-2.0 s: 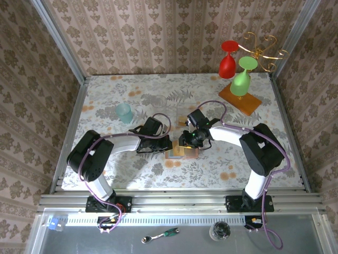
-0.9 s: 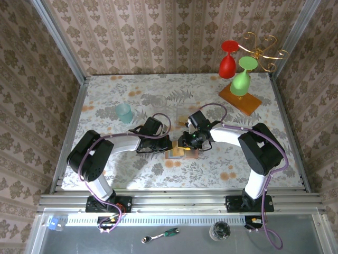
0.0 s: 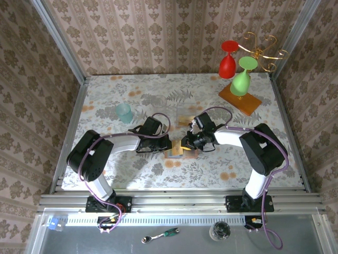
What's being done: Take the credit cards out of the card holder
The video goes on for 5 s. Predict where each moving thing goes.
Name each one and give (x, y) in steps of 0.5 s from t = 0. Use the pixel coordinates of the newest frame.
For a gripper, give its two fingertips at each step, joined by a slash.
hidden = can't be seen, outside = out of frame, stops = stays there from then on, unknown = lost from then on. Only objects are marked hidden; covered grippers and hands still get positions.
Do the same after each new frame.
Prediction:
orange credit card: (177, 148) (181, 146) (183, 146) (184, 147) (184, 147) (185, 147) (186, 147) (187, 145) (188, 136) (189, 126) (189, 116)
robot's left gripper: (172, 148)/(172, 148) (171, 148)/(172, 148) (172, 148)/(172, 148) (172, 148)/(172, 148) (171, 147)/(172, 147) (171, 147)/(172, 147) (169, 147)/(170, 147) (169, 146)/(169, 146) (165, 147)/(165, 147) (162, 146)/(162, 146) (160, 148)/(160, 148)
robot's right gripper: (181, 146)/(182, 146) (185, 144)/(186, 145) (188, 144)/(188, 145) (187, 145)/(187, 145) (186, 145)/(187, 146) (186, 146)/(187, 146) (187, 146)/(188, 146) (188, 145)/(189, 145) (190, 136)/(191, 136) (192, 126)/(192, 126) (190, 111)/(190, 110)

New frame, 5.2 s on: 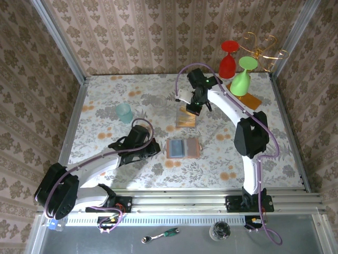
orange credit card: (187, 112) (187, 115) (186, 119) stops
robot's left gripper: (159, 149)/(159, 149) (159, 146)/(159, 145) (160, 144)/(161, 144) (162, 144)/(162, 144) (170, 143)/(170, 143) (167, 144)/(168, 144) (167, 148)/(168, 148) (167, 149)/(167, 149) stops
robot's right gripper: (190, 110)/(190, 110) (189, 113)/(189, 112) (189, 114)/(190, 112) (189, 113)/(191, 111) (183, 128)/(186, 127) (180, 140)/(183, 140) (178, 142)/(183, 143) (175, 147)/(181, 148) (173, 147)/(179, 148) (176, 147)/(182, 148) (178, 147)/(184, 148)

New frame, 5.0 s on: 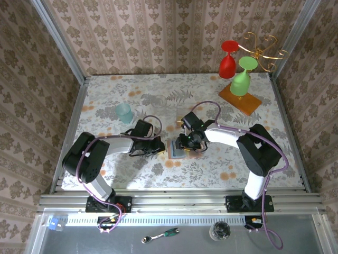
robot's left gripper: (165, 149)/(165, 149) (166, 146)/(167, 145) (172, 144)/(176, 143) (174, 146)/(177, 144) (174, 145)/(178, 144) (173, 145)/(177, 143) (177, 143)/(180, 142) (183, 138)/(186, 137) (190, 142)/(194, 140) (192, 144)/(197, 142) (189, 141)/(194, 138)
robot's right gripper: (178, 147)/(184, 148) (180, 147)/(185, 148) (180, 146)/(184, 148) (180, 145)/(184, 146) (182, 146)/(185, 147) (182, 146)/(185, 148) (182, 146)/(185, 148) (191, 140)/(195, 142) (199, 140)/(204, 142) (200, 140)/(206, 143) (196, 140)/(201, 142)

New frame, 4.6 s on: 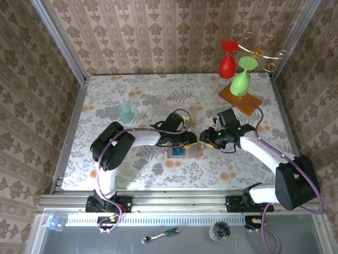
robot's left gripper: (192, 144)/(197, 142) (186, 140)/(192, 138) (174, 147)/(179, 144) (174, 146)/(178, 143) (173, 146)/(178, 143) (173, 147)/(177, 144) (170, 146)/(174, 143) (163, 145)/(168, 142) (165, 147)/(168, 145) (165, 150)/(168, 148) (165, 152)/(168, 150)
robot's right gripper: (200, 140)/(206, 143) (193, 142)/(198, 144) (188, 144)/(195, 146) (191, 147)/(198, 149) (187, 145)/(192, 147) (182, 149)/(187, 151) (184, 149)/(187, 149) (182, 145)/(185, 146) (181, 146)/(185, 147) (184, 147)/(188, 148) (192, 148)/(198, 148)

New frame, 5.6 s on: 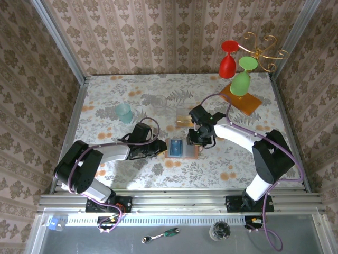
robot's left gripper: (165, 150)/(168, 148) (167, 146)/(169, 145) (166, 145)/(168, 144) (168, 142)/(169, 141) (170, 145)/(171, 144) stops
robot's right gripper: (190, 143)/(195, 144) (178, 142)/(182, 143) (181, 148)/(184, 149) (183, 149)/(185, 149) (183, 148)/(186, 148) (179, 144)/(182, 145) (177, 142)/(180, 143) (177, 142)/(180, 143) (178, 144)/(181, 145) (178, 146)/(182, 147) (181, 147)/(184, 148)

